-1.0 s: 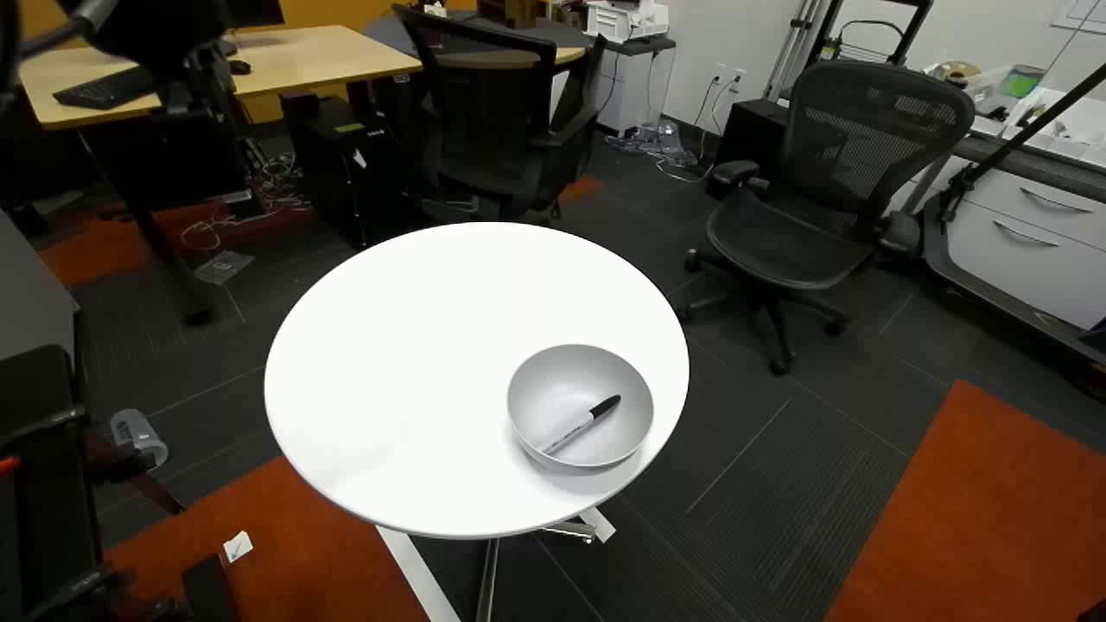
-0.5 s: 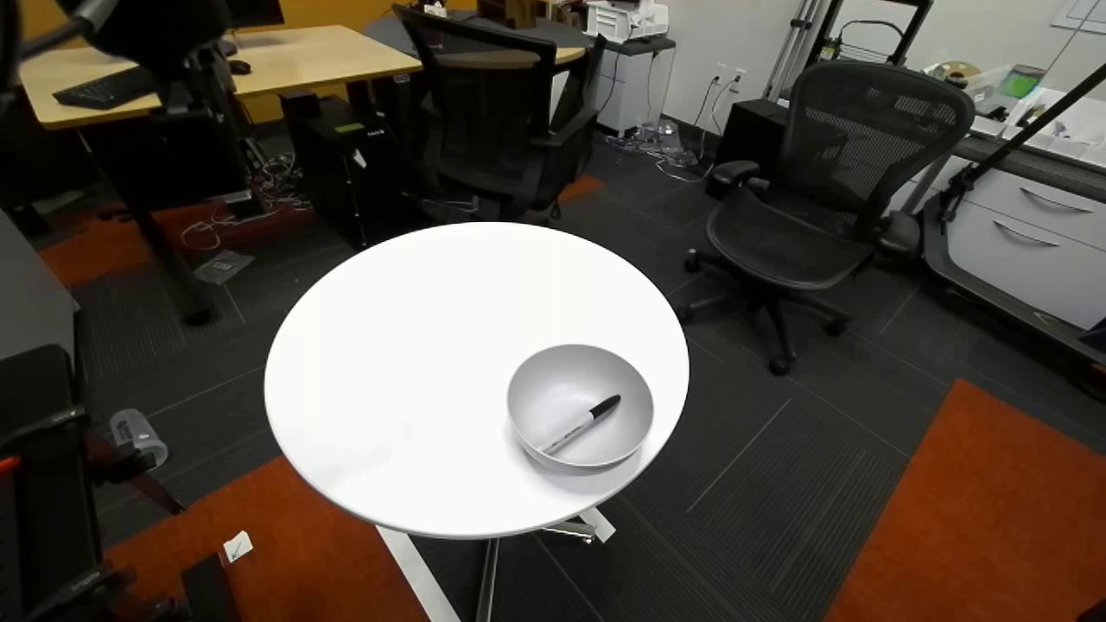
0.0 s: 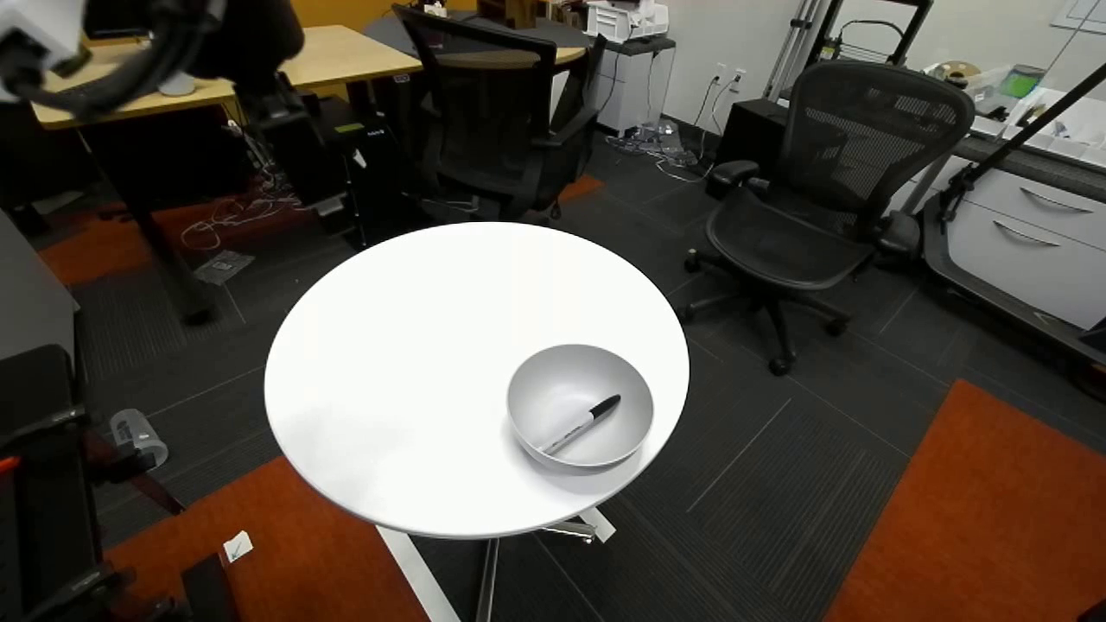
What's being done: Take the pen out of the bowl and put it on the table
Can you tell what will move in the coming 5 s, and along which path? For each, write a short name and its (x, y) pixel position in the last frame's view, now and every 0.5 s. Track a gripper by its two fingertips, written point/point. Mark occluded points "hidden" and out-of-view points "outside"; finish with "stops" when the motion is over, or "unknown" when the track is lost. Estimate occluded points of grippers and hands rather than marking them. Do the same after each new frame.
gray marker with black cap: (582, 423) (582, 423) (582, 423) (582, 423) (582, 423) (582, 423) (582, 423) (582, 424) (582, 426) (586, 425) (583, 357)
black robot gripper: (342, 230)/(290, 209) (478, 291)/(422, 252) (560, 350)/(516, 298) (563, 370)/(526, 313) (568, 389)/(536, 329) (589, 405)/(555, 347) (611, 422)/(573, 365) (620, 429)/(585, 383) (616, 425)/(592, 402) (607, 417)/(598, 408) (613, 351)/(602, 340)

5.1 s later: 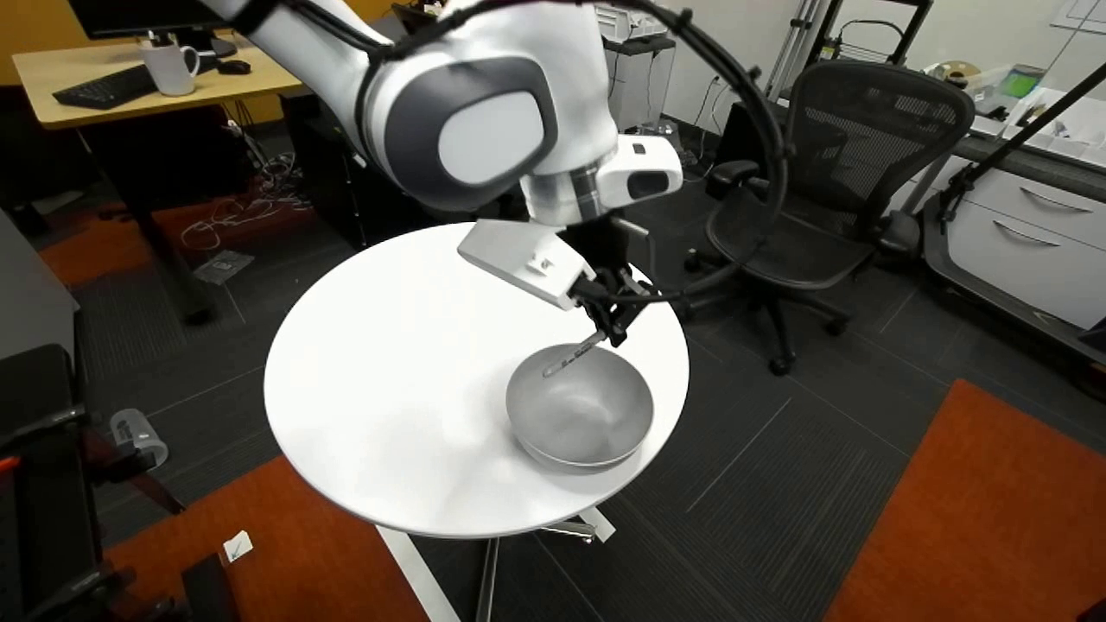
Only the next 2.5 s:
gray marker with black cap: (582, 347) (512, 292) (442, 237) (425, 262) (408, 287) (406, 290)
black robot gripper: (613, 342)/(603, 330) (539, 287)/(528, 278) (465, 232)/(453, 226) (465, 245)/(440, 243) (465, 259)/(427, 259) (469, 255)/(417, 255)

